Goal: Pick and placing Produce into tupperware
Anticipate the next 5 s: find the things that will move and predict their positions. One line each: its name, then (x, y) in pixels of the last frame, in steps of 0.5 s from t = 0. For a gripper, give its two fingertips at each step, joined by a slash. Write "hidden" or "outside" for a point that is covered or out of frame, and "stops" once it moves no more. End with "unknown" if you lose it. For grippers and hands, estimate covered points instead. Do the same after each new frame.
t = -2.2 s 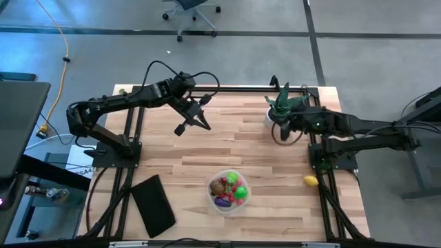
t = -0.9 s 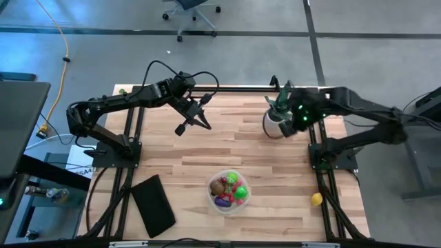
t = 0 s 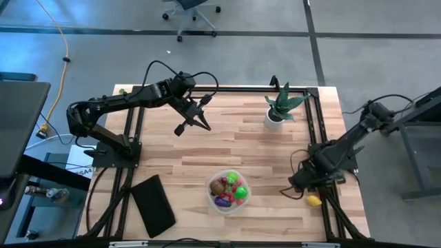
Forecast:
yellow toy lemon: (314, 200) (316, 200) hidden hidden (313, 183) hidden hidden hidden hidden (297, 165) hidden
robot's right gripper: (317, 191)/(322, 190) (314, 205)/(319, 205) (316, 201)/(321, 201) (301, 195)/(305, 196) (299, 186)/(303, 186) (309, 181)/(319, 181) (304, 180)/(314, 183) (293, 171)/(303, 175) (299, 165)/(309, 163) (296, 161)/(307, 161) (286, 162)/(296, 163)

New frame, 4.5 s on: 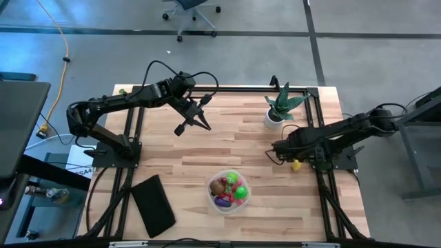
yellow toy lemon: (296, 165) hidden hidden hidden hidden hidden (285, 126) (286, 126) (286, 126) (285, 127) hidden
plant in white pot: (280, 109) (280, 109) (280, 109) (280, 106) (279, 103) (278, 102) (277, 101) (276, 100) stops
robot's right gripper: (296, 162)/(306, 162) (286, 162)/(296, 163) (280, 152)/(289, 154) (280, 138)/(289, 140) (287, 120)/(296, 122) (286, 119)/(295, 120) (281, 124)/(290, 125) (282, 125)/(291, 126) (281, 127)/(290, 127) (279, 131)/(289, 132) (279, 130)/(289, 130)

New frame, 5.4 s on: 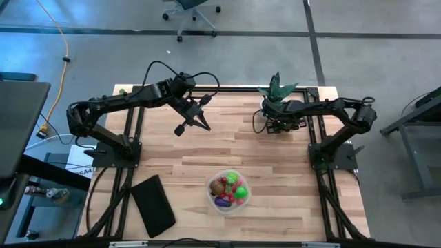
plant in white pot: (275, 98) (274, 98) (270, 97) (266, 98) stops
robot's left gripper: (210, 130)/(210, 130) (210, 130)/(210, 130) (210, 130)/(210, 130) (209, 131)/(209, 131) (206, 133)/(206, 133) (205, 134)/(205, 134) (205, 135)/(204, 135) (204, 132)/(204, 132) (183, 119)/(183, 119) (162, 114)/(162, 114) (167, 113)/(167, 114)
robot's right gripper: (280, 130)/(289, 129) (280, 130)/(288, 127) (274, 128)/(281, 125) (258, 142)/(265, 138) (237, 178)/(243, 172) (233, 189)/(238, 182) (235, 190)/(240, 182) (233, 190)/(238, 181) (230, 151)/(232, 147) (245, 111)/(245, 111) (263, 118)/(263, 118)

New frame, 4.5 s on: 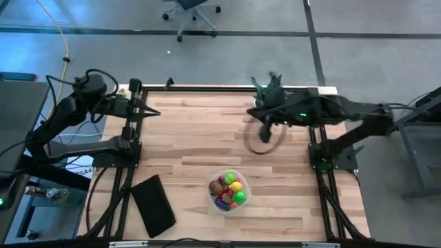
robot's left gripper: (162, 113)/(162, 113) (168, 114)/(168, 114) (168, 111)/(168, 111) (165, 118)/(165, 119) (165, 125)/(166, 125) (170, 126)/(170, 126) stops
robot's right gripper: (246, 112)/(246, 112) (265, 118)/(265, 118) (284, 121)/(284, 121) (280, 127)/(280, 127) stops

